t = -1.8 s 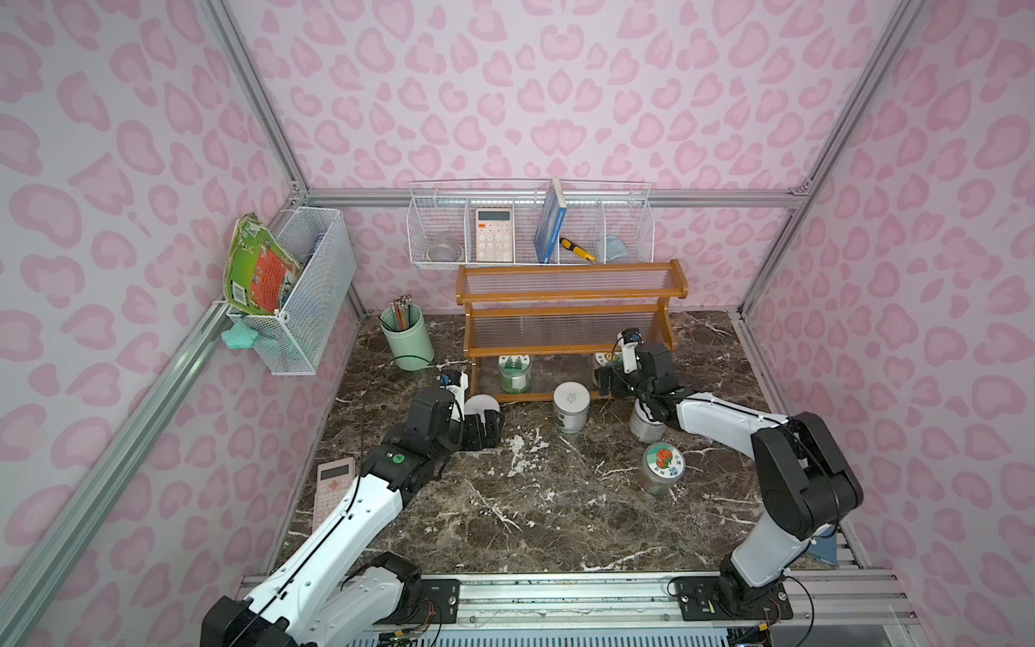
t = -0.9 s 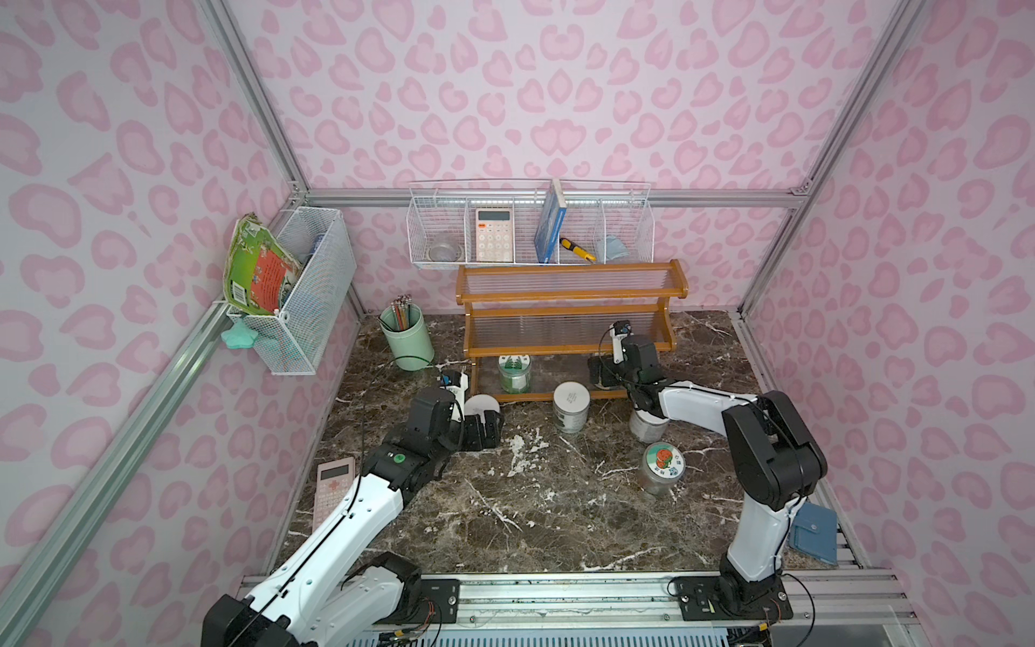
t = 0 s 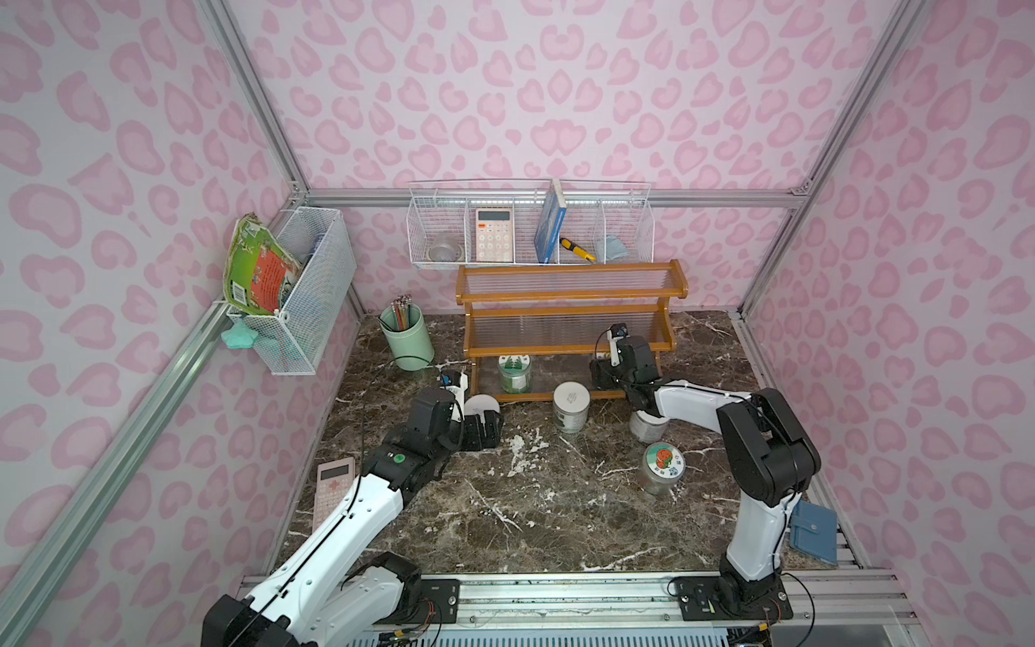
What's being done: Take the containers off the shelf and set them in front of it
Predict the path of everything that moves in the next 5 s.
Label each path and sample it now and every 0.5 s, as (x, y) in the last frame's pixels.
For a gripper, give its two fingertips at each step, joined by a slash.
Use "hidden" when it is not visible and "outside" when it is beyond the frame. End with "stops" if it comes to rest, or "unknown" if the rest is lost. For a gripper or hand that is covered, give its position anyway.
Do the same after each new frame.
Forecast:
jar with yellow flower lid: (608, 370) (608, 370) (610, 377) (613, 388) (605, 409) (582, 456) (574, 464) stops
robot's left gripper: (464, 420)/(503, 418) (463, 419)/(503, 418) (463, 419)/(502, 418) (462, 419)/(501, 416) (456, 423)/(496, 419) (453, 429)/(492, 424) (451, 431)/(491, 426) (448, 432)/(488, 426) (452, 421)/(493, 416) (471, 394)/(514, 396) (493, 376)/(533, 382)
robot's right gripper: (591, 365)/(620, 361) (591, 367)/(621, 363) (594, 377)/(625, 372) (596, 390)/(629, 384) (587, 414)/(621, 403) (568, 467)/(599, 450) (559, 472)/(588, 454) (559, 475)/(595, 454) (562, 463)/(599, 443) (586, 427)/(625, 416) (606, 414)/(644, 406)

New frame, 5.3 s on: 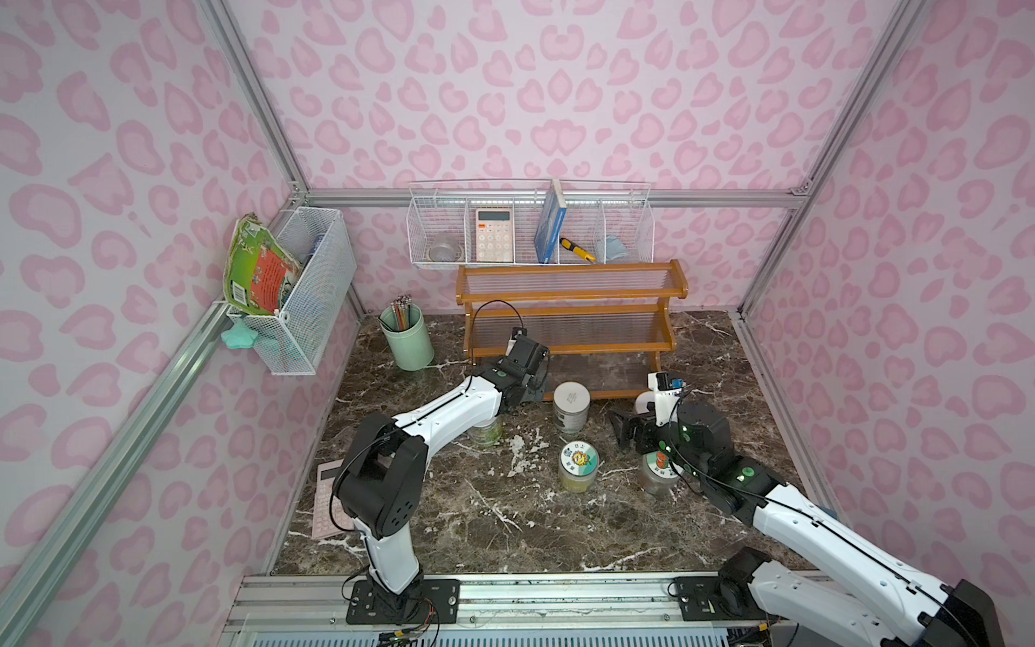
jar with green leaf lid: hidden (514, 374) (514, 374) hidden hidden hidden (514, 375) (514, 383) (516, 401) (505, 431) (494, 452)
robot's left gripper: (494, 374)/(534, 380) (493, 371)/(532, 372) (497, 370)/(534, 370) (488, 367)/(525, 364) (488, 365)/(522, 362) (490, 365)/(521, 362) (500, 371)/(532, 370) (504, 378)/(538, 377) (504, 394)/(540, 395) (496, 430)/(536, 432) (475, 452)/(515, 449)
robot's right gripper: (610, 412)/(647, 405) (612, 411)/(650, 404) (614, 411)/(651, 404) (614, 411)/(651, 404) (613, 412)/(651, 404) (616, 411)/(654, 404) (618, 411)/(656, 404) (621, 415)/(659, 407) (623, 416)/(661, 409) stops

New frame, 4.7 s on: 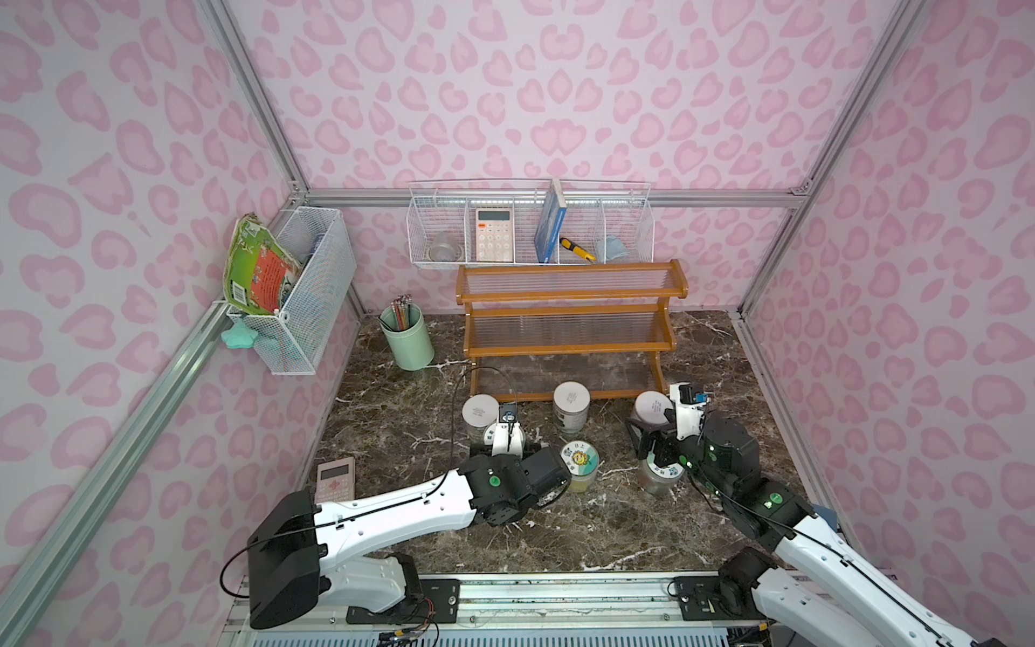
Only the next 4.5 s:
jar with green leaf lid: (501, 443) (488, 458) (484, 469) (480, 471) (482, 472) hidden (482, 474) stops
robot's left gripper: (484, 443)/(524, 444) (470, 459)/(510, 454) (466, 471)/(504, 464) (463, 474)/(500, 465) (460, 471)/(504, 459) (450, 446)/(500, 437) (410, 404)/(460, 397) (391, 395)/(438, 388) (390, 401)/(431, 395) (388, 406)/(426, 398)
robot's right gripper: (626, 421)/(664, 412) (627, 422)/(665, 413) (626, 425)/(663, 416) (625, 424)/(662, 414) (628, 423)/(664, 414) (648, 404)/(684, 400) (683, 363)/(723, 367) (700, 371)/(741, 379) (692, 396)/(735, 400) (693, 400)/(737, 404)

